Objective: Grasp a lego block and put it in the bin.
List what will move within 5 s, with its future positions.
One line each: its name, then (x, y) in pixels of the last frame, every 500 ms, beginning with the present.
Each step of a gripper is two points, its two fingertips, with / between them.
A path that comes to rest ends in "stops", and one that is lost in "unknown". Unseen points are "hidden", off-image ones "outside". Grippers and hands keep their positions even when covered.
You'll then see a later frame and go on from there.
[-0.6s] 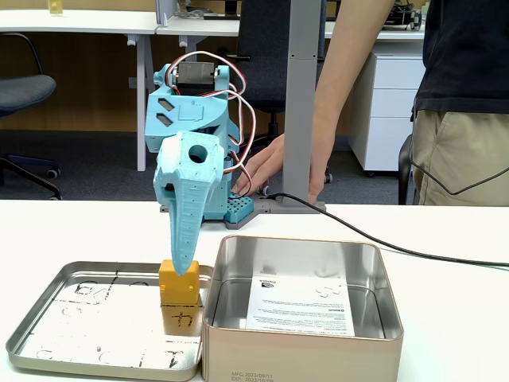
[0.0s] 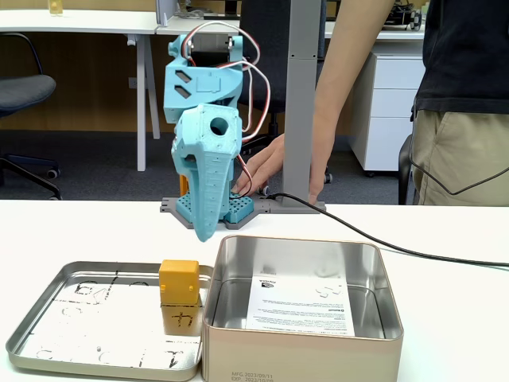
gripper: (202, 236)/(202, 236) (193, 155)/(194, 155) (206, 183)/(206, 183) (206, 207)/(207, 206) (184, 234)/(195, 227) (183, 275)/(189, 259) (175, 301)/(182, 282) (172, 322)/(180, 301) (173, 331)/(180, 309) (174, 335)/(179, 320) (178, 333)/(179, 329)

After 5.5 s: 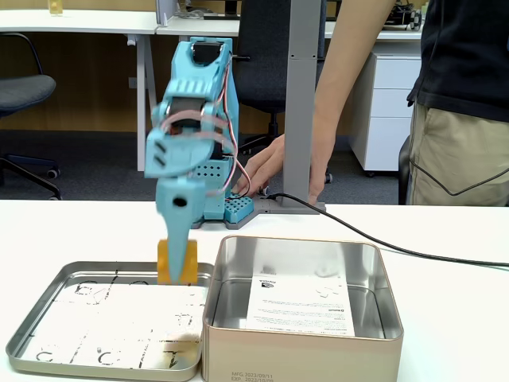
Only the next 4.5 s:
yellow lego block: (177, 262) (263, 198) (321, 248) (306, 281) (297, 301) (296, 303) stops
gripper: (179, 286)/(181, 284) (283, 217)/(279, 220) (341, 277)/(335, 277) (322, 330)/(315, 326) (314, 325)/(308, 321) (309, 302)/(291, 290) (199, 278)/(201, 278) (178, 300)/(179, 299) (175, 308)/(175, 308) (174, 310)/(174, 310)

